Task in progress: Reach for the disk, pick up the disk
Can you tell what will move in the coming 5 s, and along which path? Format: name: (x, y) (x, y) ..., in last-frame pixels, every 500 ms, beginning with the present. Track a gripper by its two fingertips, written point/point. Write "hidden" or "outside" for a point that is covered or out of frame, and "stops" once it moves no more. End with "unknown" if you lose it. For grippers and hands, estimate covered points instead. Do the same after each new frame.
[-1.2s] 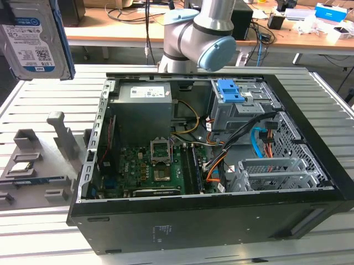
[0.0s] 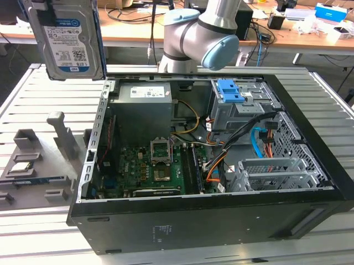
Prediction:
hard disk in blue caddy: (66, 38) (82, 38) (98, 38) (114, 38) (130, 38) (148, 38) (167, 39) (180, 40) (190, 40) (194, 40) (196, 42)
black two-finger gripper: (49, 25)/(54, 22) (66, 26)/(70, 22) (83, 26)/(86, 22) (100, 27)/(103, 22) (117, 27)/(119, 23) (136, 27)/(137, 23) (156, 28)/(157, 23) (171, 28)/(171, 24) (181, 29)/(180, 24) (186, 29)/(185, 24) (187, 31)/(186, 26)

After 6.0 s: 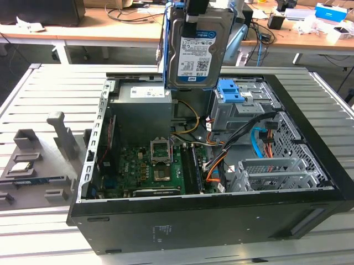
hard disk in blue caddy: (197, 48) (199, 51) (200, 54) (202, 60) (203, 65) (206, 72) (208, 80) (210, 87) (212, 93) (214, 101) (218, 112)
black two-finger gripper: (189, 37)/(188, 31) (189, 40)/(189, 34) (190, 44)/(190, 37) (192, 49)/(191, 42) (193, 55)/(192, 48) (195, 62)/(194, 55) (197, 70)/(196, 62) (199, 77)/(198, 69) (201, 84)/(199, 74) (203, 94)/(201, 84) (206, 106)/(204, 95)

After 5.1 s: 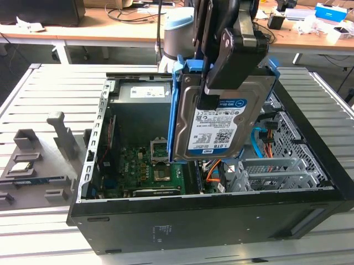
hard disk in blue caddy: (218, 114) (222, 126) (226, 136) (233, 138) (244, 135) (255, 131) (265, 125) (270, 123) (275, 122) (281, 120) (287, 119)
black two-finger gripper: (207, 109)/(205, 98) (210, 123)/(208, 110) (213, 134)/(211, 121) (220, 137)/(218, 124) (231, 134)/(228, 121) (244, 129)/(240, 117) (257, 123)/(252, 111) (264, 121)/(259, 109) (270, 119)/(264, 108) (278, 118)/(272, 107) (285, 116)/(279, 106)

